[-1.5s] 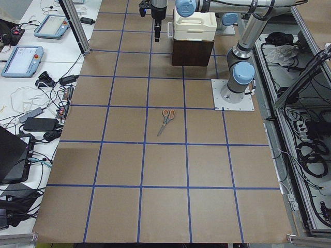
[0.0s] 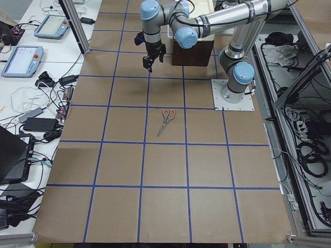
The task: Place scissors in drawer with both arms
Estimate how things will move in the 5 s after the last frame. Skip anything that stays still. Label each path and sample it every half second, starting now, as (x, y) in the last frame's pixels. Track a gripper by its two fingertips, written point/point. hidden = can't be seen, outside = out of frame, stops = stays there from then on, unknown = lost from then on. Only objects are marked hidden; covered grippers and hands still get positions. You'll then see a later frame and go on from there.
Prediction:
wooden drawer with white handle: (184, 34) (184, 34) (184, 34) (184, 34) (184, 34) (184, 34) (184, 34) (184, 34) (182, 34) (178, 34) (174, 34)
robot's left gripper: (152, 76)/(163, 67) (159, 97)/(173, 92) (157, 109)/(172, 109) (155, 115)/(170, 118) (159, 120)/(173, 122) (160, 118)/(174, 120) (160, 119)/(173, 121) (160, 119)/(172, 122) (158, 120)/(171, 123) stops
robot's right gripper: (157, 3)/outside (161, 12)/(152, 8) (168, 16)/(157, 16) (168, 21)/(157, 24) (169, 25)/(159, 29) (171, 28)/(161, 33) (172, 30)/(163, 35) (171, 32)/(163, 36) (168, 33)/(161, 36) (163, 33)/(157, 36) (159, 34)/(152, 36)

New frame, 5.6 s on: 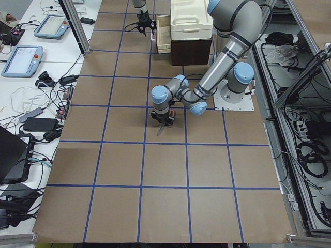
orange-handled scissors: (165, 120) (165, 121) (164, 121) (160, 121) (155, 118) (150, 108) (146, 92) (143, 77) (146, 62) (150, 47) (153, 35)
wooden drawer with white handle: (169, 34) (165, 34) (162, 35) (160, 35) stops
robot's left gripper: (161, 122)/(167, 125) (161, 123)/(166, 124) (161, 123)/(164, 124) (158, 124)/(161, 125) (152, 122)/(156, 123) (147, 115)/(151, 117) (143, 96)/(147, 97) (142, 77)/(147, 77) (145, 59)/(149, 59) (149, 46)/(153, 46) (152, 37)/(156, 37)
robot's right gripper: (154, 36)/(148, 38) (151, 36)/(144, 38) (148, 37)/(141, 38) (145, 37)/(138, 39) (145, 36)/(136, 37) (146, 30)/(134, 31) (148, 18)/(135, 18) (161, 8)/(148, 5) (166, 1)/outside outside outside

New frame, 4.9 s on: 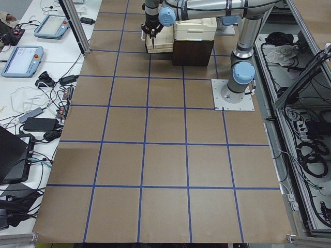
orange-handled scissors: (153, 36) (156, 34) (159, 32) (161, 31) (162, 33) stops
robot's left gripper: (151, 39)/(155, 39) (154, 35)/(158, 34) (158, 33)/(161, 33) (161, 35)/(164, 34) (162, 37)/(166, 36) (161, 37)/(167, 36) (154, 33)/(163, 32) (143, 33)/(153, 31) (142, 38)/(149, 31) (151, 39)/(155, 30) (160, 37)/(162, 27)

